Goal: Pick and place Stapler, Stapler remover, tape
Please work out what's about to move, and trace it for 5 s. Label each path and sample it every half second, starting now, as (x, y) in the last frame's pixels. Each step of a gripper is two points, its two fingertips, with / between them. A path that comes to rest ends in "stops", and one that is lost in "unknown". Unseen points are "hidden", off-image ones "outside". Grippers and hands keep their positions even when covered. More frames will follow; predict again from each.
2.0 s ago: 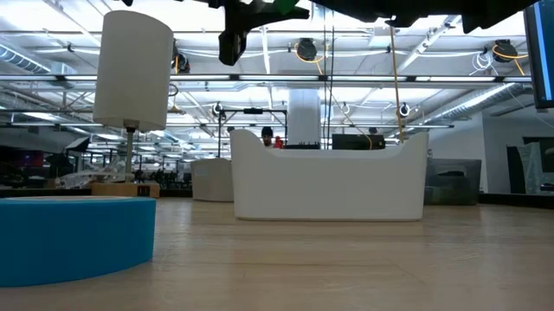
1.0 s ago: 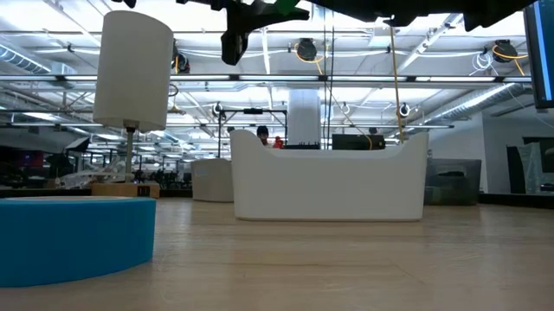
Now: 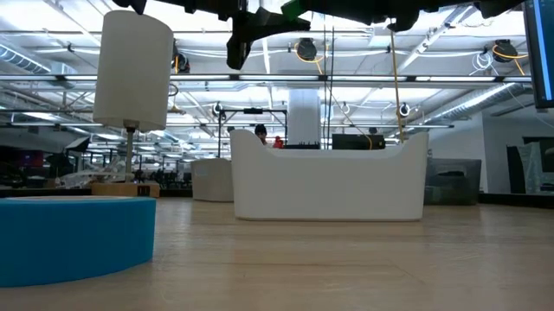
small green object: (293, 9) (295, 9) (298, 16) (307, 28) (335, 50) (371, 79) hidden hidden hidden hidden hidden
robot's left gripper: (308, 20)/outside (308, 20)/outside (305, 30)/(311, 3) (302, 39)/(308, 14) (300, 41)/(307, 16) (296, 50)/(303, 25) (296, 51)/(303, 26) (297, 47)/(305, 23) (297, 47)/(305, 22) (297, 48)/(304, 22) (272, 90)/(283, 75)
robot's right gripper: (302, 10)/(302, 9) (302, 13)/(302, 12) (303, 21)/(303, 20) (310, 33)/(311, 31) (336, 50)/(338, 47) (375, 92)/(377, 89) (400, 140)/(402, 138) (402, 168)/(404, 167) (412, 175)/(415, 174) (411, 175)/(418, 172) (384, 127)/(388, 129)

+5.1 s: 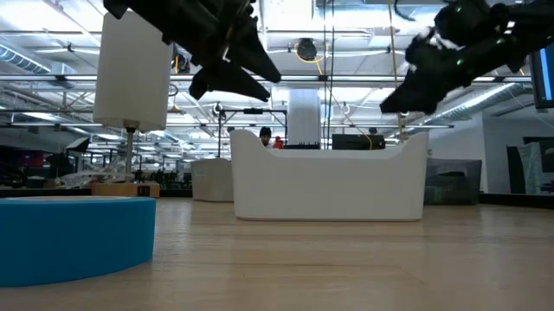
robot's left gripper: (269, 94)/(280, 80) (220, 117)/(227, 105) (66, 161)/(80, 154) outside/(0, 159) outside outside outside outside outside outside outside
robot's right gripper: (381, 110)/(383, 115) (451, 58)/(436, 73) (496, 38)/(474, 55) (503, 58)/(481, 75) (501, 58)/(479, 74) (483, 26)/(460, 43) stops

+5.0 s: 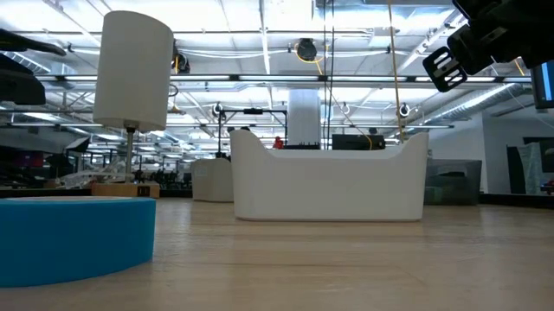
purple staple remover: hidden hidden (169, 58) (252, 67) (289, 103) (314, 146) (320, 154) hidden hidden hidden hidden
robot's left gripper: outside outside (170, 69)/(173, 65) (254, 69)/(256, 66) (294, 110)/(297, 107) (310, 152)/(313, 151) (307, 159)/(311, 158) (309, 169)/(315, 168) (313, 137)/(334, 126) (282, 40)/(297, 21) (227, 73)/(236, 54)
robot's right gripper: (482, 26)/(460, 43) (482, 26)/(460, 43) (482, 26)/(460, 43) (482, 27)/(460, 43) (482, 27)/(459, 43) (491, 44)/(470, 61) (494, 49)/(473, 66) (494, 48)/(473, 66) (490, 17)/(467, 35) outside outside

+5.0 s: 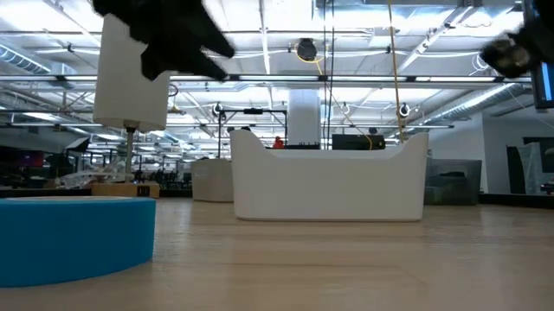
grey stapler: hidden hidden hidden hidden hidden hidden hidden hidden (507, 26) (423, 45) (340, 87)
robot's left gripper: (227, 73)/(236, 54) (200, 87)/(205, 69) (196, 90)/(199, 72) (194, 90)/(198, 71) (190, 85)/(193, 65) (191, 85)/(193, 65) (191, 85)/(193, 65) (191, 85)/(193, 65) (191, 85)/(193, 64) (197, 78)/(197, 59) (203, 81)/(204, 65)
robot's right gripper: outside outside outside outside outside outside outside outside outside (418, 19)/(418, 19) (335, 78)/(335, 78)

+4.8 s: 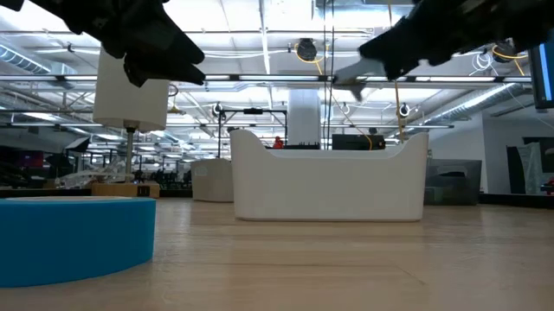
grey stapler: (359, 75) (312, 104) (288, 157) hidden hidden hidden hidden hidden hidden hidden hidden
white plastic organizer: (329, 179) (329, 179) (322, 179) (318, 179) stops
robot's left gripper: (204, 76)/(205, 60) (189, 86)/(186, 68) (171, 35)/(157, 14) (179, 14)/outside (182, 21)/outside (176, 85)/(176, 63) (179, 98)/(183, 79) (173, 111)/(177, 93) (168, 120)/(170, 106) (153, 142)/(154, 134) (117, 174)/(121, 160)
robot's right gripper: (358, 60)/(358, 60) (309, 92)/(309, 92) (278, 147)/(278, 147) (287, 154)/(287, 154) (290, 84)/(289, 93) (357, 111)/(358, 113) (333, 131)/(333, 133) (336, 151)/(336, 153) (360, 154)/(360, 156) (388, 159)/(388, 161) (398, 150)/(398, 153)

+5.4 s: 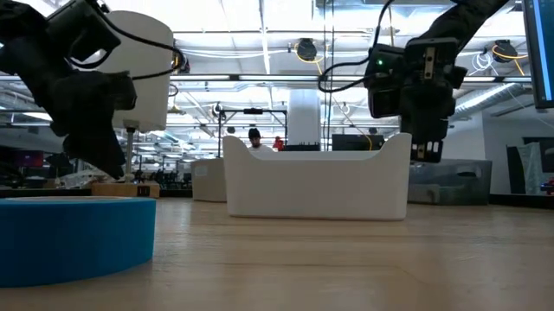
red tape roll: hidden hidden hidden hidden hidden hidden hidden hidden hidden (32, 37) (151, 52)
robot's left gripper: (123, 174)/(125, 165) (127, 168)/(116, 169) (14, 136)/outside outside outside outside outside outside outside (53, 58)/(50, 50) (183, 78)/(184, 74)
robot's right gripper: (413, 145)/(413, 148) (444, 169)/(442, 172) (486, 185)/(483, 187) (458, 181)/(455, 182) (454, 181)/(452, 182) (444, 174)/(441, 176) (444, 175)/(441, 176) (443, 175)/(441, 176) (443, 174)/(441, 176) (408, 87)/(407, 90) (432, 71)/(431, 73)

